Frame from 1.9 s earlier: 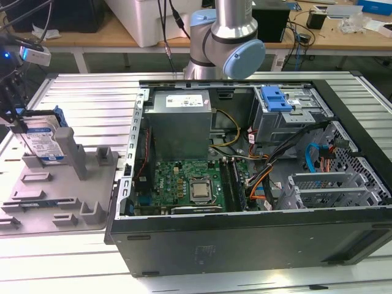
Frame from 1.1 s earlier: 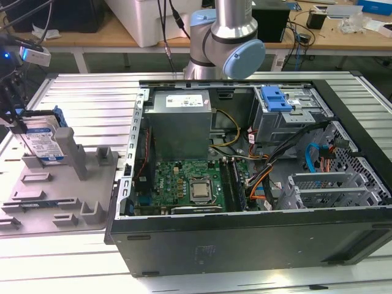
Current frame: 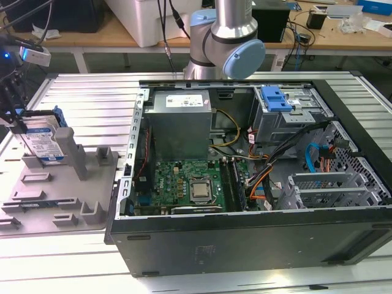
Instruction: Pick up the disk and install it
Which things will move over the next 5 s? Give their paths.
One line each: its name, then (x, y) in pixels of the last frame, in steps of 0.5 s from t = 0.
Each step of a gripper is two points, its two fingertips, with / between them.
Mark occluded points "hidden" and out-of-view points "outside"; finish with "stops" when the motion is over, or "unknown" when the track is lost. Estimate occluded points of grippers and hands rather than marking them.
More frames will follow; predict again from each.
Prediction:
hard disk in blue caddy: (46, 138) (46, 138) (46, 138) (46, 138) (46, 138) (46, 138) (44, 137) (43, 135) (42, 134) (41, 132) (39, 130)
gripper: (26, 127)/(21, 135) (26, 127)/(21, 135) (26, 127)/(21, 135) (26, 127)/(21, 135) (26, 127)/(21, 135) (25, 125)/(20, 134) (24, 124)/(19, 132) (23, 122)/(18, 131) (22, 121)/(17, 129) (21, 119)/(15, 128) (19, 117)/(14, 125)

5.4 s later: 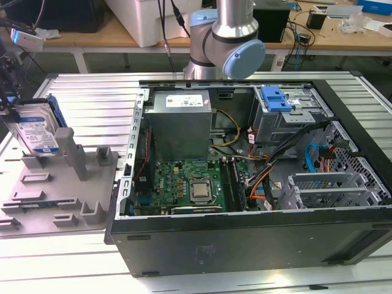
hard disk in blue caddy: (39, 128) (37, 126) (36, 124) (35, 122) (34, 120) (32, 117) (31, 115) (29, 111) (27, 108) (25, 105) (23, 101)
gripper: (18, 116)/(13, 124) (17, 113)/(11, 122) (16, 111)/(10, 120) (14, 109)/(8, 117) (12, 106)/(6, 114) (10, 103)/(4, 112) (8, 100)/(2, 108) (6, 96)/outside (4, 93)/outside (1, 89)/outside outside

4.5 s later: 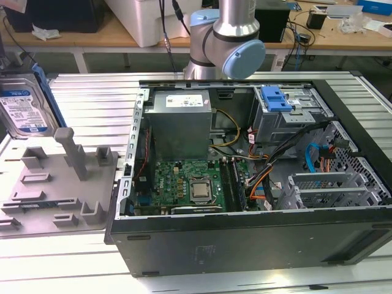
hard disk in blue caddy: (25, 105) (23, 101) (21, 97) (19, 93) (17, 89) (13, 82) (12, 78) (10, 75) (10, 74) stops
gripper: (1, 89)/outside outside outside outside outside outside outside outside outside outside outside

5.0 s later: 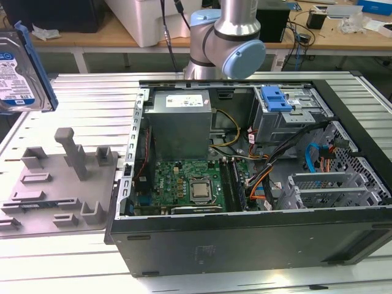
hard disk in blue caddy: (10, 72) (13, 71) (16, 71) (20, 71) (24, 72) (29, 73) (35, 74) (46, 75) (56, 76) (66, 78) (75, 81)
gripper: outside outside outside outside outside outside (5, 53)/outside (16, 54)/(8, 62) (26, 54)/(18, 63) (36, 56)/(28, 65) (46, 58)/(39, 68)

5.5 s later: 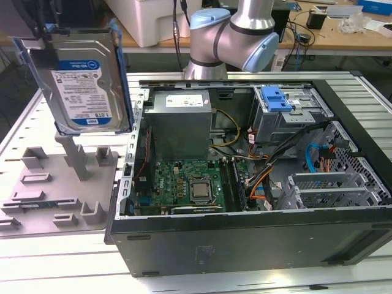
hard disk in blue caddy: (84, 83) (98, 85) (111, 86) (124, 89) (140, 91) (159, 94) (178, 96) (197, 99) (216, 102) (235, 104) (243, 105)
gripper: (58, 60)/(52, 70) (72, 62)/(66, 72) (85, 64)/(80, 74) (100, 65)/(96, 76) (114, 67)/(111, 78) (133, 70)/(131, 81) (155, 72)/(155, 84) (172, 74)/(174, 86) (191, 76)/(194, 88) (212, 78)/(217, 91) (221, 79)/(225, 92)

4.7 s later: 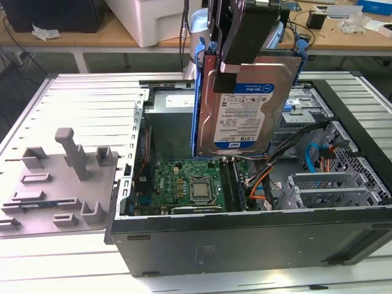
hard disk in blue caddy: (243, 105) (243, 104) (243, 104) (243, 104) (243, 104) (243, 104) (248, 105) (254, 105) (261, 107) (266, 109) (271, 110)
gripper: (220, 79)/(225, 92) (221, 79)/(225, 92) (220, 79)/(225, 91) (220, 78)/(225, 91) (220, 78)/(225, 91) (221, 78)/(226, 91) (225, 78)/(230, 91) (232, 80)/(237, 93) (239, 82)/(245, 95) (242, 83)/(248, 97) (247, 84)/(253, 97)

